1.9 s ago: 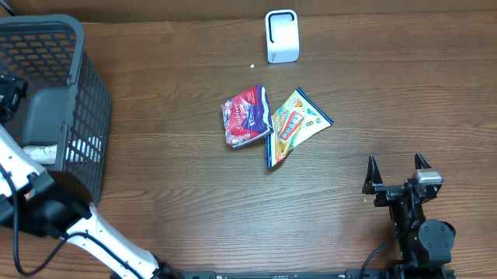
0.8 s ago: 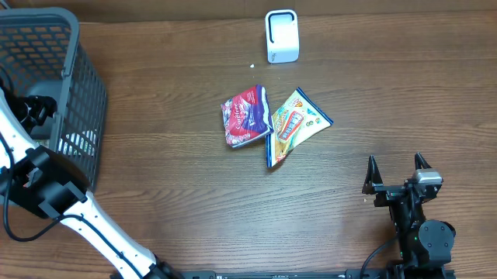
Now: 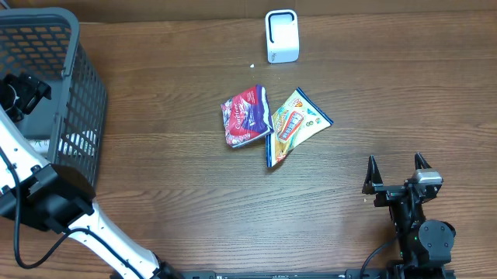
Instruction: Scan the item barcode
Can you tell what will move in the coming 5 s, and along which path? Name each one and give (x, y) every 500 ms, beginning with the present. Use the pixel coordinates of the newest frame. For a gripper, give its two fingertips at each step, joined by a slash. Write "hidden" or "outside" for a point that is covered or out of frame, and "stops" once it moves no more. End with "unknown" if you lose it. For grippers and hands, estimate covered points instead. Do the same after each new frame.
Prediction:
grey plastic basket: (47, 107) (47, 108) (47, 109) (50, 117) (54, 129) stops
white tube with gold cap: (52, 145) (53, 145) (56, 146) (58, 153) (61, 164) (61, 165) (61, 165) (61, 165) (61, 165) (61, 158) (59, 155)
robot's left gripper: (21, 136)/(47, 102) (29, 162)/(57, 128) (32, 182)/(58, 144) (38, 198)/(65, 162) (13, 223)/(34, 178) (1, 188)/(13, 143) (32, 168)/(43, 129) (53, 178)/(65, 143) (61, 175)/(74, 142) (74, 177)/(87, 145) (76, 166)/(79, 160)

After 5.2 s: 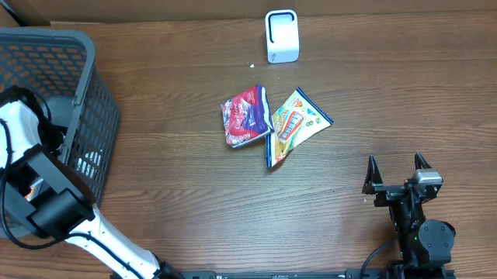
white tube with gold cap: (57, 154) (32, 123) (68, 90) (203, 78) (266, 103) (279, 123) stops
pink and purple Carefree pack: (247, 116) (247, 116) (247, 116) (247, 116) (245, 119) (240, 124) stops
robot's left gripper: (76, 165)/(76, 164) (35, 132)/(35, 132) (29, 56)/(29, 56) (212, 49)/(213, 49) (274, 112)/(275, 112) (277, 129)/(296, 131) (280, 123)/(302, 126) (201, 71)/(247, 66) (9, 100)/(55, 61) outside (0, 177)/(18, 139)

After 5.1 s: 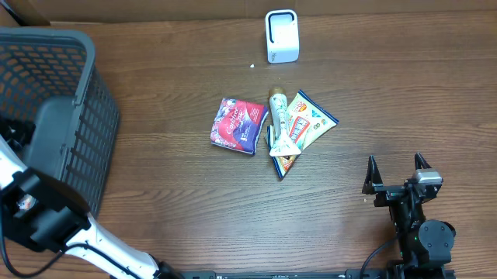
robot's left gripper: (7, 181)/(25, 148) (15, 185)/(29, 165) (10, 194)/(24, 174) (12, 205)/(27, 185) (15, 196)/(26, 178) (27, 194)/(39, 175) (30, 188)/(36, 179) (35, 189)/(35, 189) (37, 193)/(38, 192) (20, 198)/(39, 172) (20, 200)/(35, 178)

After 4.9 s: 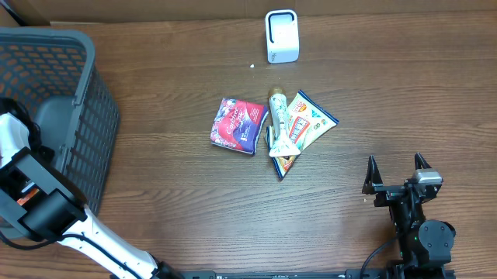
small orange packet: (25, 194) (21, 198) (20, 198) (13, 144) hidden hidden (318, 147) (325, 152) stops
robot's left gripper: (21, 197)/(37, 174) (22, 206)/(29, 196) (29, 203)/(30, 203) (31, 143)/(32, 143) (92, 57)/(92, 57) (268, 91)/(268, 91) (299, 131)/(318, 134) (306, 114)/(336, 124) (204, 66)/(253, 69) (101, 72)/(101, 72) (112, 99)/(112, 99)

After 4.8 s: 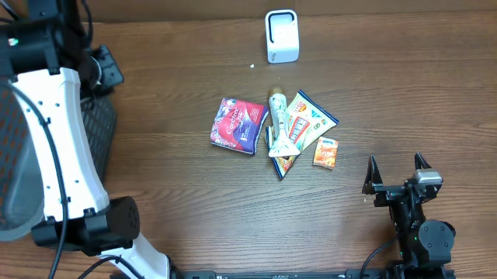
robot's left gripper: (107, 91)/(107, 91) (89, 91)/(89, 91) (84, 90)/(85, 89) (81, 82)/(81, 82) (73, 76)/(73, 76) (84, 110)/(84, 110) (82, 106)/(82, 106) (91, 110)/(91, 110) (87, 114)/(87, 114) (77, 113)/(77, 113) (94, 94)/(94, 94)

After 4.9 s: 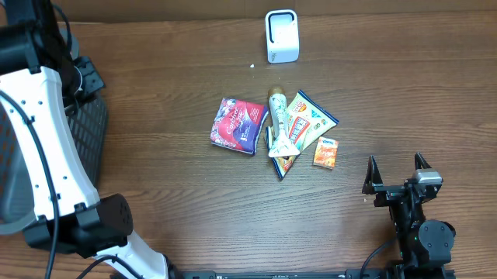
robot's left gripper: (89, 99)/(89, 99) (146, 89)/(188, 78) (227, 101)/(270, 109) (233, 105)/(274, 111) (234, 103)/(274, 109) (236, 99)/(276, 105) (219, 91)/(259, 89) (187, 86)/(226, 72) (161, 80)/(198, 60) (126, 79)/(163, 57) (117, 81)/(153, 58)
robot's right gripper: (371, 158)/(414, 155) (371, 158)/(414, 155) (371, 158)/(414, 155) (371, 158)/(414, 155) (352, 181)/(394, 151) (364, 151)/(409, 122) (322, 115)/(334, 95) (305, 113)/(333, 119) (280, 83)/(312, 87) (269, 102)/(304, 103) (270, 117)/(297, 116)

